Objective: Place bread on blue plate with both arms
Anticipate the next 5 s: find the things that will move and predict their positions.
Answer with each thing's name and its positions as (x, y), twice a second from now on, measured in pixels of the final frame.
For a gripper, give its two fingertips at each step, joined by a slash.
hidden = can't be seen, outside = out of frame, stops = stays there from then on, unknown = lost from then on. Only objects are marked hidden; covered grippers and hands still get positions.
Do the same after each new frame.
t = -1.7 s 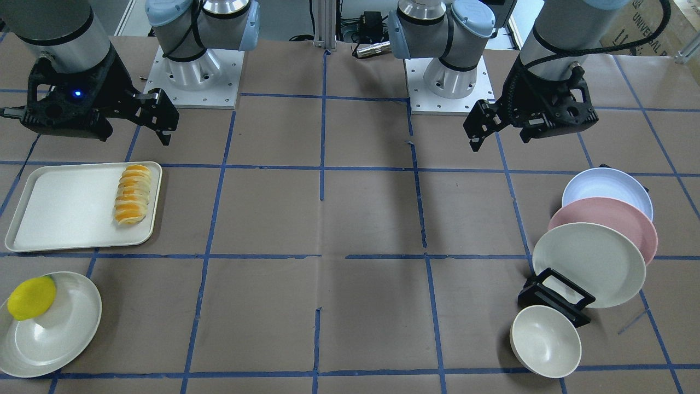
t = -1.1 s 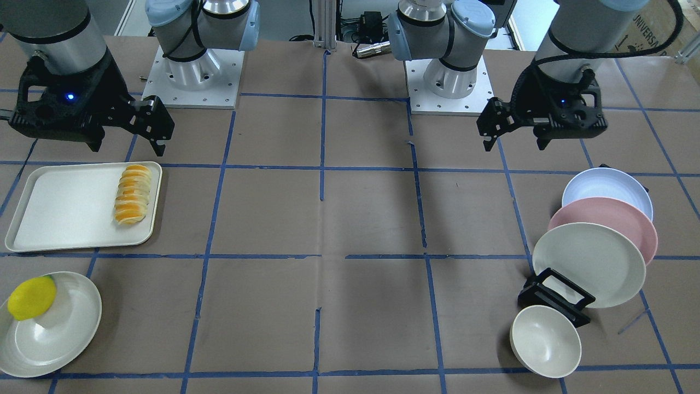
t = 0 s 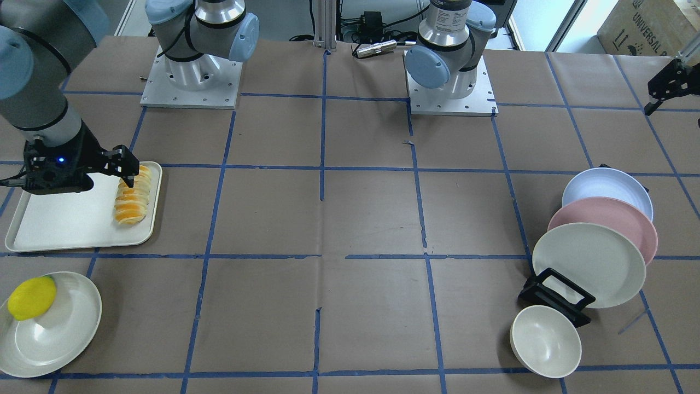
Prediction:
bread loaf: (132, 194) (132, 194) (132, 194) (131, 193) (123, 188) (114, 184) (125, 180) (184, 178) (229, 177) (237, 181) (235, 184)
blue plate: (607, 199) (607, 199) (607, 199) (607, 199) (607, 199) (607, 199) (607, 199) (607, 199) (614, 196) (630, 182) (599, 153)
robot's left gripper: (696, 126)/(647, 114) outside/(651, 114) outside/(662, 110) outside/(676, 134) outside/(668, 184) (670, 243)/(640, 221) (654, 245)/(627, 223) (647, 241)/(629, 227) (642, 232)/(641, 231) (676, 203)/(675, 202) (688, 157)/(687, 156)
robot's right gripper: (130, 184)/(81, 189) (142, 184)/(99, 186) (147, 186)/(109, 188) (151, 193)/(114, 195) (149, 193)/(123, 195) (130, 193)/(124, 193) (120, 175)/(114, 175) (184, 167)/(177, 166) (243, 167)/(237, 166) (245, 171)/(239, 171) (244, 173)/(237, 172)

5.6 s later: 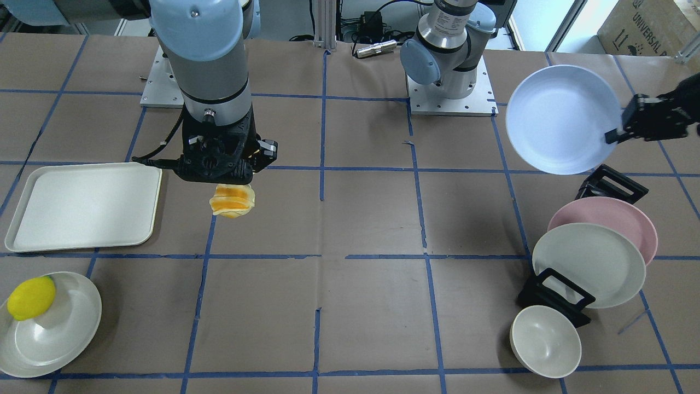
bread loaf: (233, 188) (228, 193) (223, 198) (234, 204) (250, 211) (266, 218) (304, 225) (324, 227) (327, 227) (324, 227) (322, 227)
blue plate: (563, 119) (468, 156) (373, 192) (344, 211) (342, 223) (339, 236) stops
robot's left gripper: (610, 140)/(609, 140) (508, 169)/(506, 169) (411, 203)/(410, 203) (379, 209)/(377, 209) (383, 216)/(365, 219) (401, 214)/(362, 217) (418, 212)/(377, 211) (431, 210)/(387, 208) stops
robot's right gripper: (242, 178)/(236, 178) (237, 186)/(230, 185) (233, 188)/(227, 187) (234, 188)/(228, 187) (246, 194)/(241, 194) (268, 211)/(263, 211) (315, 221)/(310, 221) (329, 222)/(325, 222) (341, 221)/(319, 221) (348, 221)/(307, 220) (339, 221)/(296, 221)

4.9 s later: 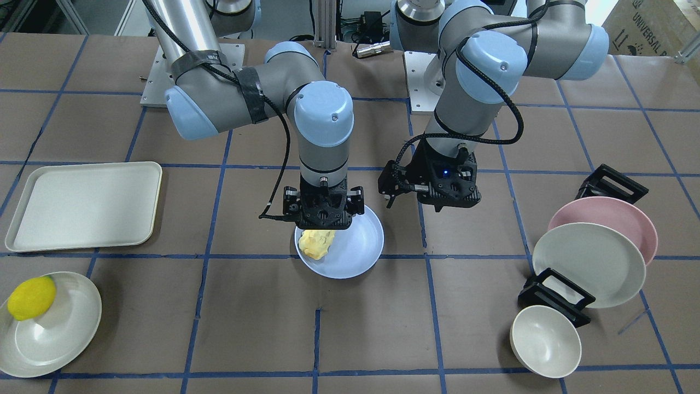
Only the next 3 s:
robot's left gripper: (434, 208)/(390, 205) (442, 211)/(397, 208) (450, 212)/(405, 207) (451, 205)/(406, 200) (452, 202)/(406, 196) (461, 192)/(414, 187) (477, 163)/(428, 159)
robot's right gripper: (344, 221)/(301, 221) (302, 222)/(252, 217) (199, 214)/(133, 210) (173, 189)/(102, 186) (185, 148)/(122, 147) (177, 122)/(117, 119) (176, 119)/(117, 112)

